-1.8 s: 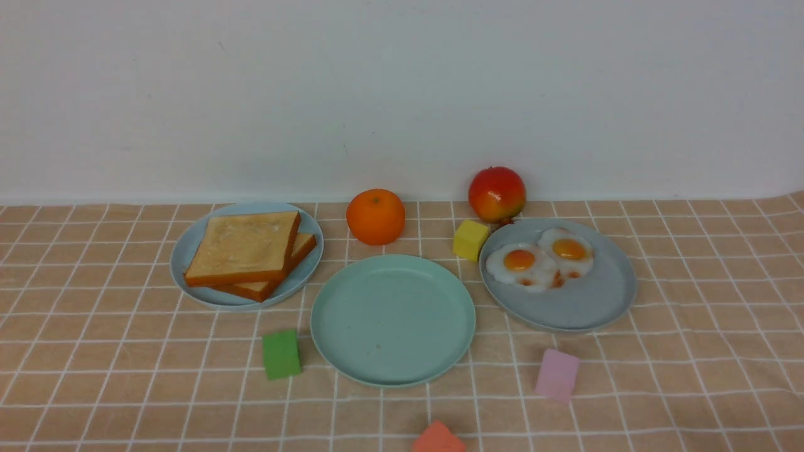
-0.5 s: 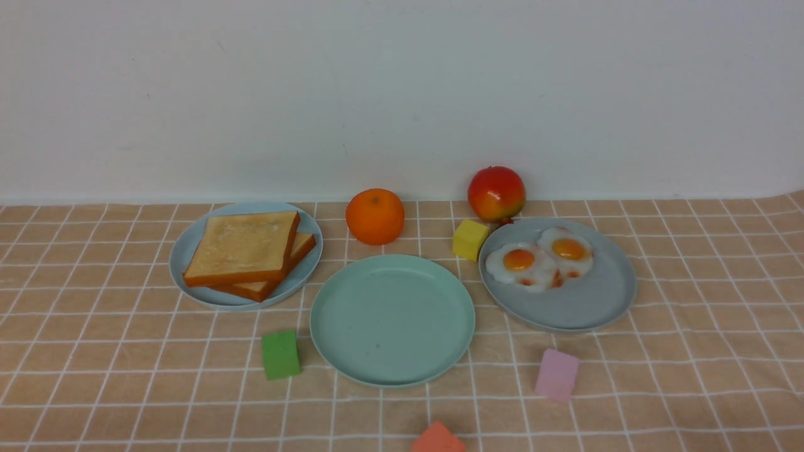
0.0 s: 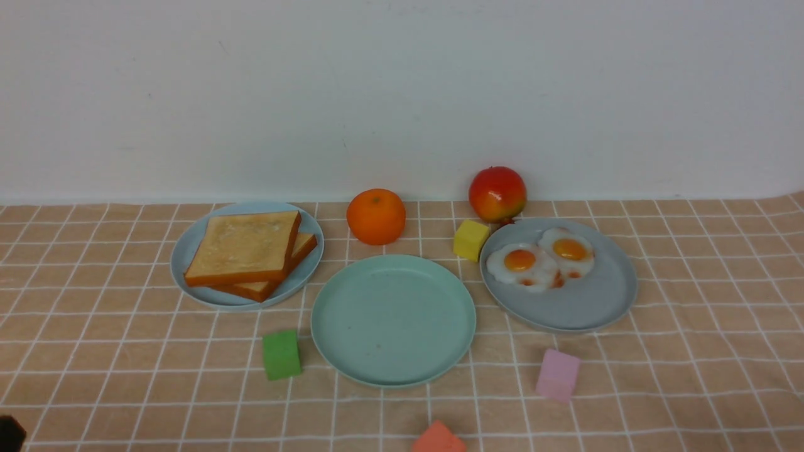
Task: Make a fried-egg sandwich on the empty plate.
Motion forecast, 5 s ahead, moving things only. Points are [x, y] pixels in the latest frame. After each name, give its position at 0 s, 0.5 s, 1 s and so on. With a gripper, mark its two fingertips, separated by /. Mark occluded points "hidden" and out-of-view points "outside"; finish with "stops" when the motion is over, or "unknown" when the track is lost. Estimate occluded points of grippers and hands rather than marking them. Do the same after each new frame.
slice of toast: [244, 249] [244, 249] [244, 249] [244, 249] [244, 249] [244, 249] [244, 249] [244, 249] [244, 242] [373, 196] [383, 268]
robot's left gripper: outside/[12, 443] outside outside [33, 241]/[68, 230] [138, 256]/[166, 249] [179, 212]/[215, 209] [182, 234]/[215, 215] [196, 265]/[223, 250] [204, 246]/[205, 245] [322, 201]/[323, 200] [347, 297]/[349, 296]
robot's right gripper: outside outside outside outside [677, 306]/[700, 302] [619, 360]/[631, 337] [619, 363]/[630, 340] [618, 363]/[630, 339] [618, 362]/[630, 340] [620, 363]/[631, 340] [630, 370]/[642, 346]

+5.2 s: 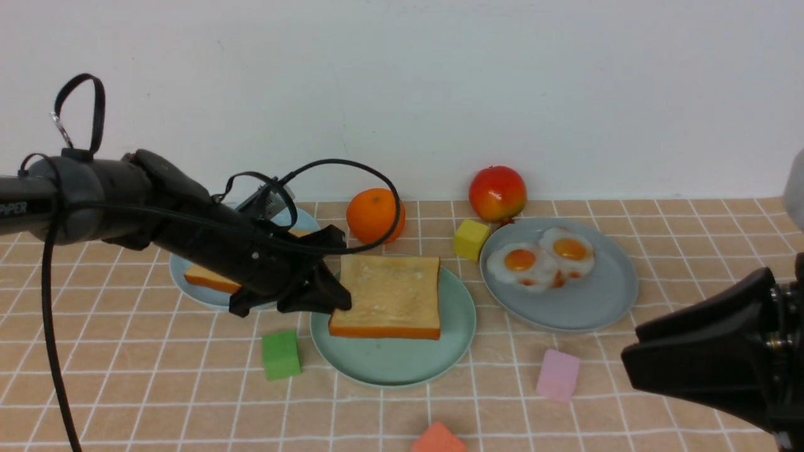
slice of toast: [387, 296] [391, 323] stops
fried egg: [521, 265] [521, 265] [521, 265] [521, 265] [521, 265] [521, 265] [521, 264] [515, 252] [469, 233] [385, 318] [398, 321]
robot's left gripper: [346, 305]/[349, 303] [334, 304]/[365, 285] [313, 158]/[351, 148] [353, 388]/[356, 389] [399, 413]/[399, 413] [395, 417]/[395, 417] [393, 417]/[393, 417] [360, 365]/[361, 365] [64, 280]/[65, 280] [49, 335]/[52, 336] [65, 339]/[69, 340]
robot's right gripper: [630, 370]/[642, 346] [629, 363]/[642, 339] [611, 255]/[632, 248] [593, 260]/[617, 279] [558, 252]/[580, 283] [539, 257]/[560, 286] [532, 249]/[550, 278] [541, 259]/[544, 265] [478, 213]/[481, 218] [406, 301]/[414, 306] [434, 252]/[470, 253]

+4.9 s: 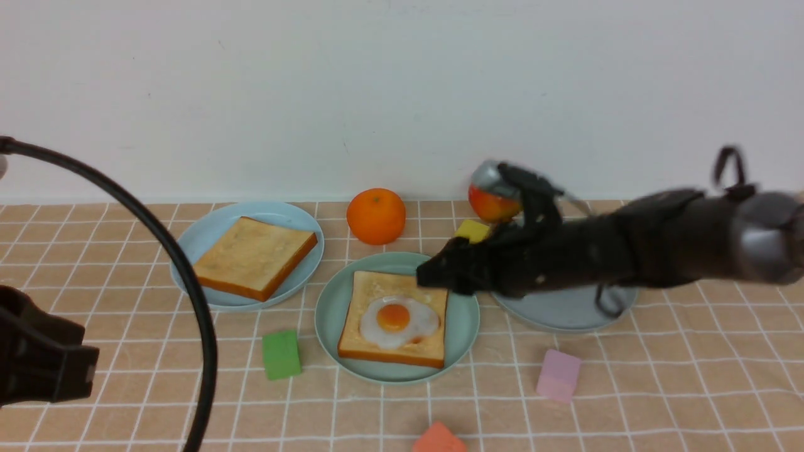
slice of toast: [251, 259] [251, 259] [251, 259] [251, 259] [251, 259] [253, 258] [297, 256] [370, 253] [396, 282] [392, 301] [391, 301]
robot's left gripper: [63, 338]/[66, 339] [126, 276]/[131, 277] [149, 252]/[149, 252] [165, 225]/[192, 219] [191, 237]/[219, 234] [206, 258]/[217, 257] [201, 228]/[202, 228] [299, 237]/[301, 236] [365, 284]/[367, 283] [344, 305]/[349, 304] [311, 286]/[354, 273]
robot's right gripper: [417, 280]/[451, 284] [495, 207]/[511, 193] [569, 252]/[569, 251] [569, 417]/[570, 413] [562, 412]/[563, 405] [563, 410]/[564, 401] [589, 359]/[596, 350] [702, 307]/[713, 298] [709, 299]/[723, 287] [710, 289]/[726, 276] [709, 236]/[729, 222]

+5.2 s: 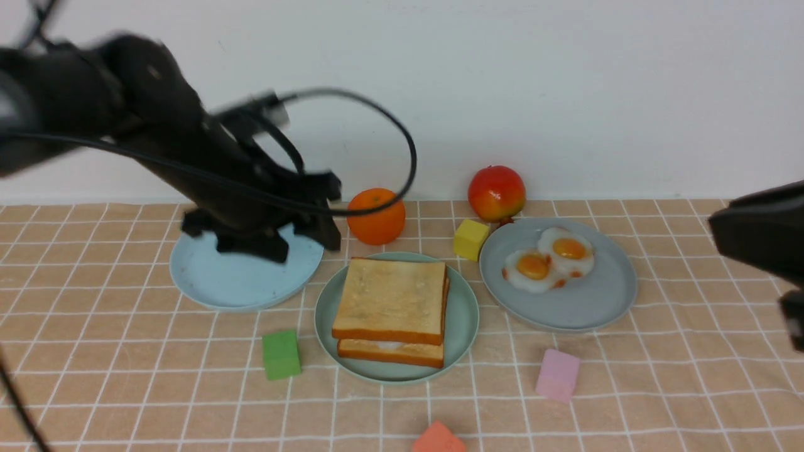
robot's left gripper: [291, 252]/[338, 241] [155, 216]/[172, 215] outside outside outside outside outside stops
robot's right gripper: [721, 231]/[741, 217] outside outside outside outside outside outside outside outside outside outside

